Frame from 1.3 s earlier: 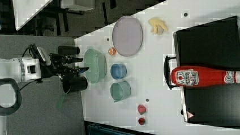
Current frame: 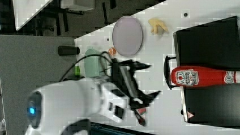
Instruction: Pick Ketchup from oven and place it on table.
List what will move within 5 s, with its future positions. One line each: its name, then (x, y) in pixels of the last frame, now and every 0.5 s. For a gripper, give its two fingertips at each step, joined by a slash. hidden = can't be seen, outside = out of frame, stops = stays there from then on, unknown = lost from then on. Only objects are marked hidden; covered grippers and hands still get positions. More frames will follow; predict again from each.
red ketchup bottle: (205, 76) (205, 76) (205, 76) (191, 74) (159, 71) (128, 69) (123, 69) (139, 70) (150, 71) stops
black robot gripper: (151, 66)/(161, 91) (181, 67)/(186, 92) (190, 68)/(193, 90) (176, 69)/(178, 86) (149, 70)/(154, 82) (123, 70)/(129, 78) (119, 69)/(126, 78) (133, 69)/(140, 80) (130, 65)/(137, 78) (89, 53)/(99, 67) (79, 55)/(89, 70)

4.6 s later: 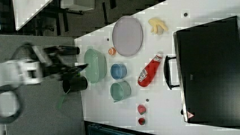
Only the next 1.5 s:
black robot gripper: (78, 50)/(89, 65) (80, 57)/(89, 72) (83, 63)/(90, 80) (85, 69)/(91, 86)

